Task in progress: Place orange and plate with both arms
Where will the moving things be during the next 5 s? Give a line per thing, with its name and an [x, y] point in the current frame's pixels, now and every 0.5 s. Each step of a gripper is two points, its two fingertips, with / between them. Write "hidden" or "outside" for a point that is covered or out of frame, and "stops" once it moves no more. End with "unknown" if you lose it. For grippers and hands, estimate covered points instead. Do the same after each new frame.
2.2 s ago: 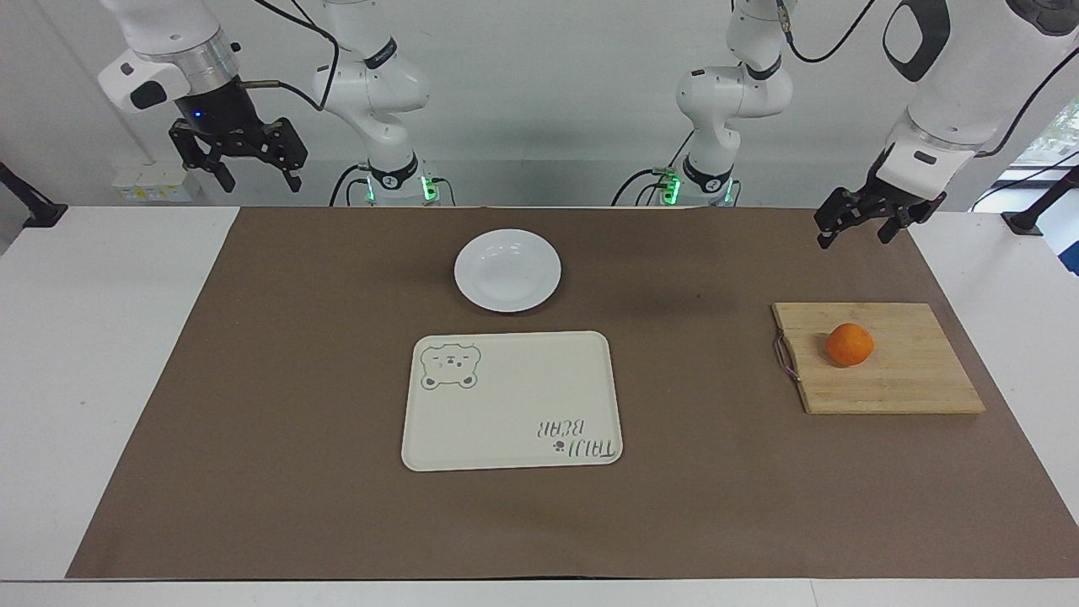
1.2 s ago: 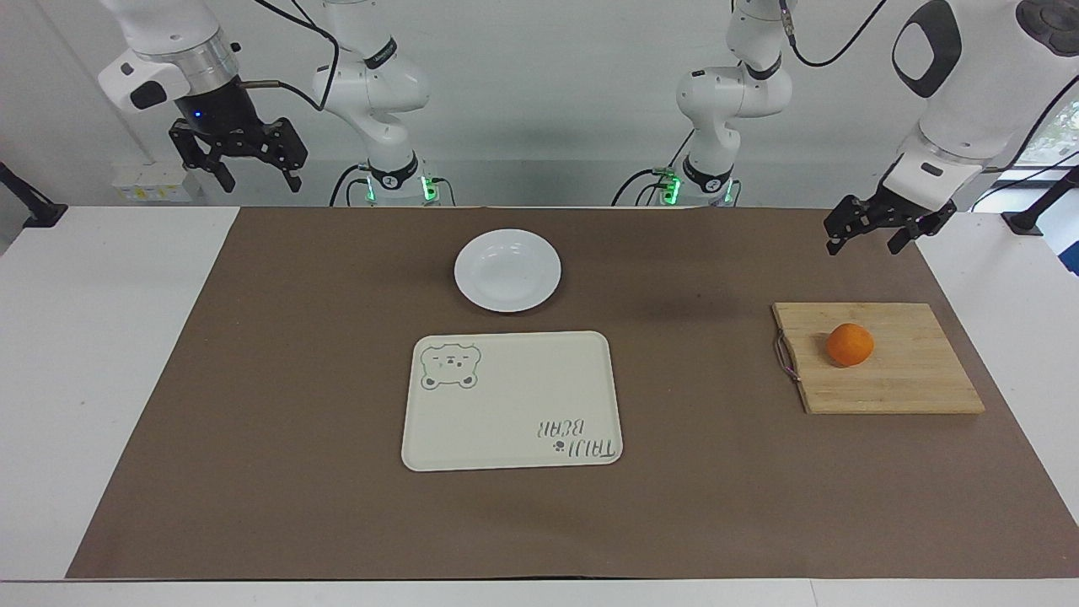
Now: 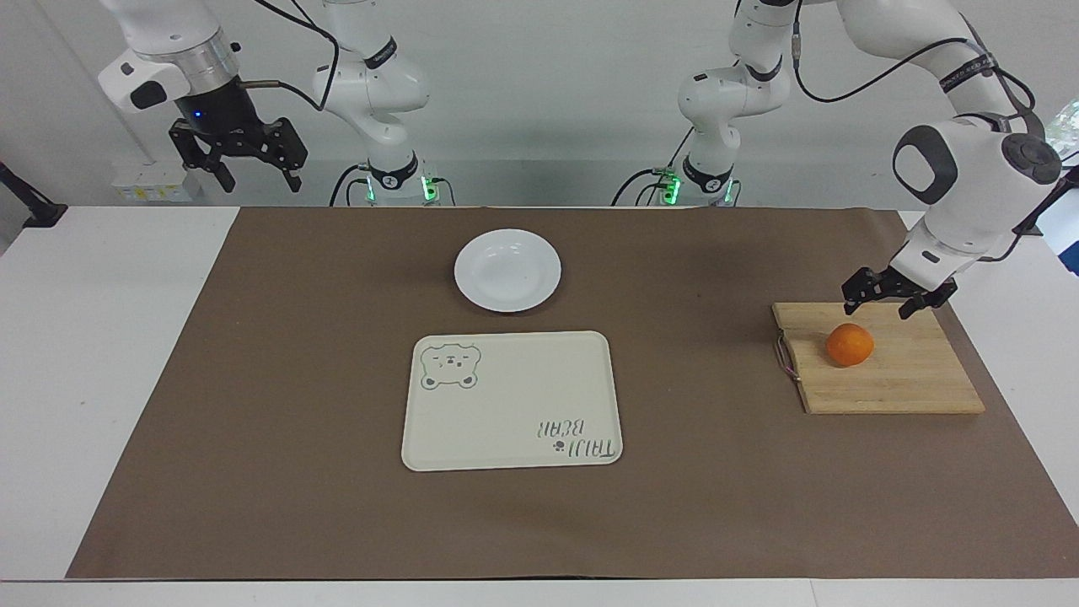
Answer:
orange: [850, 344] [850, 344] [850, 344] [852, 347] [869, 339] [862, 291] [833, 251] [714, 244] [611, 248] [548, 254] [521, 261]
robot's left gripper: [852, 311]/[904, 314] [842, 332]/[891, 336] [823, 342]/[869, 346] [830, 346]/[865, 349] [845, 338]/[882, 338] [834, 292]/[872, 288] [812, 252]/[853, 248] [680, 243]/[722, 239] [590, 252]/[627, 249] [524, 258]/[557, 255] [498, 268]/[528, 264]

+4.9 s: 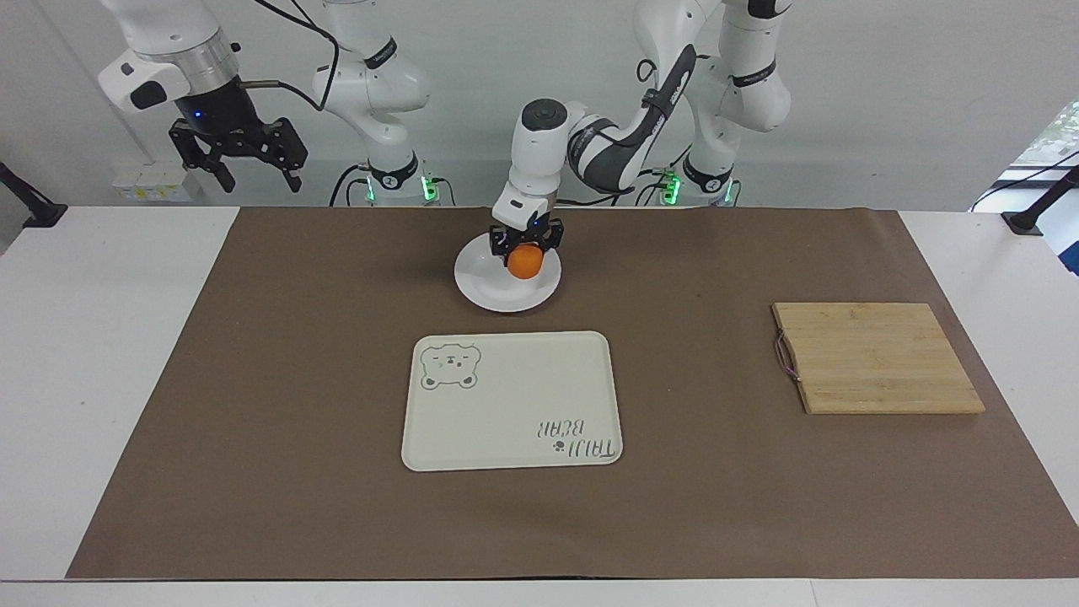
robot's left gripper: [504, 266]/[535, 262] [488, 272]/[524, 265] [516, 284]/[555, 274] [608, 302]/[653, 291] [720, 302]/[770, 295] [807, 287]/[861, 284] [849, 263]/[901, 256] [858, 243]/[912, 239] stops
robot's right gripper: [233, 187]/[294, 187] [233, 187]/[294, 187] [233, 187]/[294, 187] [233, 187]/[294, 187] [234, 184]/[296, 184] [325, 225]/[372, 213] [393, 266]/[426, 247] [432, 277]/[455, 254] [452, 286]/[472, 265] [459, 278]/[478, 259] [467, 272]/[479, 261]

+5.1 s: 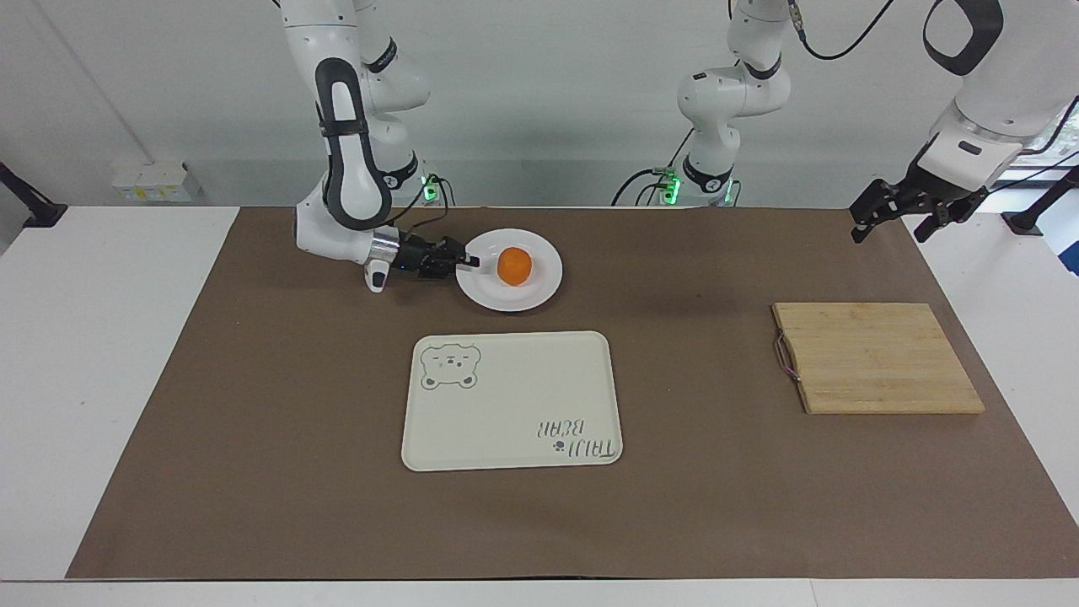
orange: [514, 266] [528, 273] [549, 268] [559, 295] [560, 353] [553, 386] [544, 391] stops
white plate: [509, 270] [516, 272] [521, 279] [529, 300] [532, 345] [526, 378] [518, 384] stops
robot's right gripper: [469, 272]/[478, 263] [477, 272]/[478, 271] [480, 281]/[481, 279] [484, 295]/[485, 294] [485, 337]/[486, 336] [483, 372]/[483, 372] [468, 377]/[469, 377] [471, 378]/[472, 377] [449, 384]/[471, 372] [382, 370]/[420, 357] [312, 316]/[359, 309]

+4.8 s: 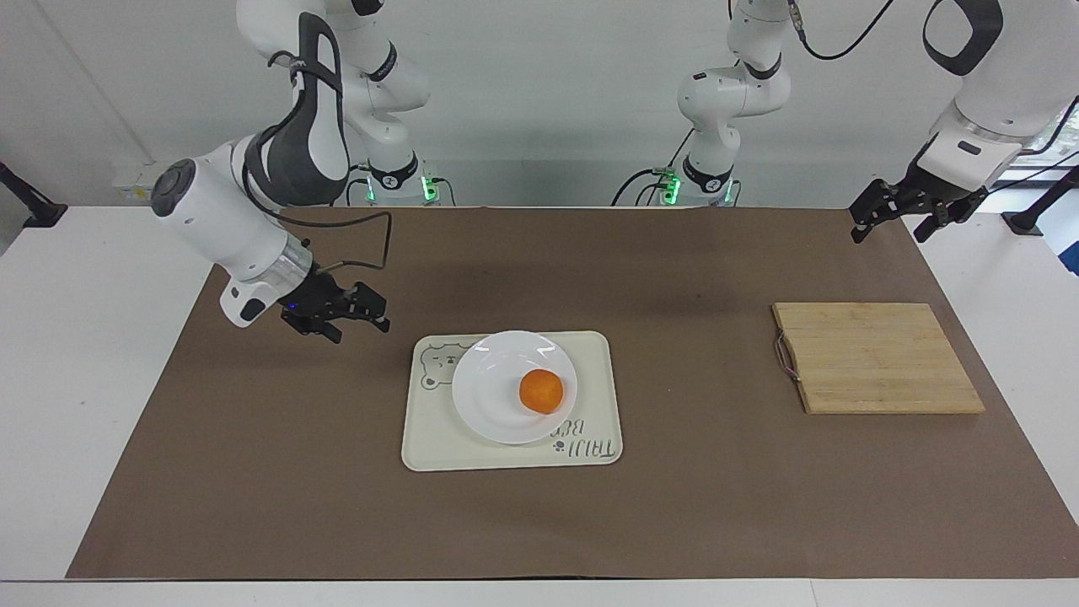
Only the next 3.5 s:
robot's right gripper: [340, 338]/[385, 328] [280, 291]/[331, 287] [234, 250]/[291, 248] [212, 195]/[272, 198] [218, 192]/[279, 195] stops

